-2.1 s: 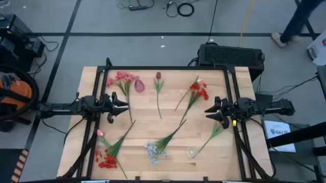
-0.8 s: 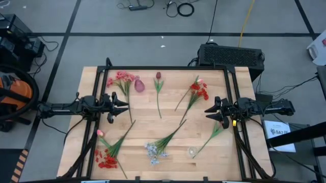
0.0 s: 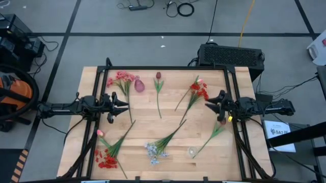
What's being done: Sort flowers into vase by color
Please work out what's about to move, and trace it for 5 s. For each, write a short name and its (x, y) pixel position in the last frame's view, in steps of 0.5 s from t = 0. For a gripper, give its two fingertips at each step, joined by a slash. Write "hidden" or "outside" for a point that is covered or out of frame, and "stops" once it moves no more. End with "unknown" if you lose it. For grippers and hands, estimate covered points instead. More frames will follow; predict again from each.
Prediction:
red flower bunch: (195, 99) (195, 99) (195, 99) (195, 99) (195, 99) (194, 99) (194, 98) (201, 93) (205, 96) (207, 114) (202, 127)
robot's right gripper: (205, 103)/(206, 99) (202, 94)/(204, 90) (191, 86)/(195, 85) (191, 96)/(196, 96) (190, 99)/(198, 100) (190, 99)/(197, 102) (192, 98)/(192, 98) (195, 87)/(195, 87) (200, 95)/(200, 95) (199, 118)/(199, 118) (195, 128)/(195, 128)

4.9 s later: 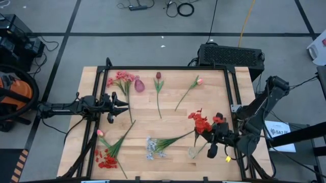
red flower bunch: (202, 126) (200, 132) (198, 137) (196, 141) (196, 143) (193, 145) (191, 145) (189, 142) (184, 145) stops
robot's left gripper: (129, 105)/(128, 109) (129, 105)/(128, 109) (129, 104)/(128, 109) (129, 105)/(128, 109) (129, 105)/(128, 109) (129, 104)/(128, 109) (129, 105)/(128, 109) (129, 105)/(128, 109) (129, 105)/(128, 109) (129, 103)/(128, 106) (128, 93)/(129, 96)
robot's right gripper: (196, 128)/(196, 128) (198, 126)/(198, 126) (193, 137)/(193, 137) (189, 144)/(190, 144) (189, 146)/(190, 145) (189, 149)/(190, 144) (193, 152)/(193, 143) (206, 143)/(208, 138) (212, 126)/(215, 124) (214, 126)/(214, 126) (209, 113)/(209, 113)

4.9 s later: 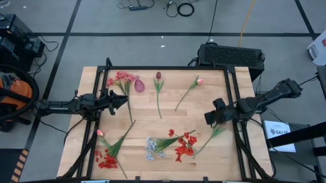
pink flower bunch: (124, 88) (124, 88) (124, 88) (124, 88) (124, 88) (125, 89) (123, 91) (122, 94) (120, 87) (116, 64) (113, 45)
pink glass vase: (139, 85) (139, 85) (139, 85) (139, 85) (139, 85) (137, 84) (136, 85) (134, 85) stops
robot's left gripper: (128, 96)/(128, 99) (130, 84)/(134, 86) (126, 88)/(130, 87) (121, 89)/(126, 89) (124, 94)/(129, 93) (126, 95)/(130, 94) (125, 99)/(130, 98) (124, 102)/(128, 102) (122, 101)/(122, 101) (116, 86)/(116, 86) (115, 55)/(115, 55)
robot's right gripper: (209, 115)/(209, 115) (206, 105)/(206, 105) (203, 102)/(203, 102) (202, 102)/(202, 102) (200, 100)/(200, 100) stops

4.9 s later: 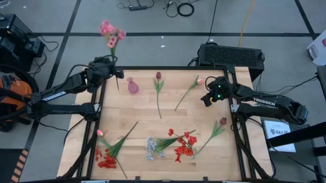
pink flower bunch: (113, 46) (114, 43) (114, 41) (115, 42) (116, 45) (119, 54) (122, 59) (131, 61) stops
robot's left gripper: (115, 60)/(115, 60) (119, 52)/(119, 52) (122, 55)/(122, 55) (118, 53)/(118, 53) (123, 61)/(123, 61) (125, 69)/(125, 69) (127, 72)/(128, 72) (130, 74)/(131, 75) (130, 74)/(132, 75) (128, 72)/(132, 74) (126, 68)/(131, 71)

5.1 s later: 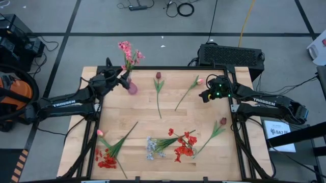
pink tulip: (191, 90) (191, 90) (191, 90) (191, 90) (191, 90) (191, 90) (191, 90) (191, 90) (190, 90) (189, 88) (186, 76)
robot's left gripper: (124, 67)/(129, 70) (116, 68)/(122, 71) (112, 80)/(117, 80) (129, 91)/(133, 94) (135, 99)/(139, 103) (137, 102)/(139, 108) (134, 108)/(136, 116) (133, 110)/(133, 117) (133, 110)/(134, 117) (133, 110)/(134, 117) (133, 103)/(134, 109)
robot's right gripper: (199, 95)/(199, 95) (199, 95)/(199, 95) (197, 93)/(197, 93) (196, 89)/(197, 89) (192, 86)/(197, 85) (190, 88)/(196, 88) (189, 91)/(194, 92) (187, 92)/(193, 94) (189, 87)/(194, 89) (189, 90)/(192, 91) (185, 78)/(185, 78)

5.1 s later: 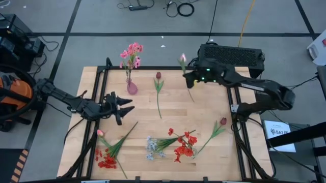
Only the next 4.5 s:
pink tulip: (185, 74) (171, 77) (162, 90) (162, 90) (161, 92) (153, 89) (132, 80) (116, 71) (114, 64) (112, 59)
robot's left gripper: (133, 100)/(135, 106) (142, 94)/(144, 101) (154, 94)/(156, 100) (166, 92)/(167, 99) (166, 93)/(167, 95) (166, 93)/(166, 93) (145, 83)/(145, 83) (118, 70)/(119, 70) (119, 61)/(120, 61) (115, 57)/(115, 57)
robot's right gripper: (183, 75)/(183, 75) (169, 84)/(169, 84) (162, 98)/(162, 98) (162, 98)/(162, 98) (162, 99)/(162, 99) (163, 99)/(162, 97) (179, 91)/(179, 87) (180, 86)/(181, 83) (179, 81)/(181, 78) (180, 80)/(181, 77)

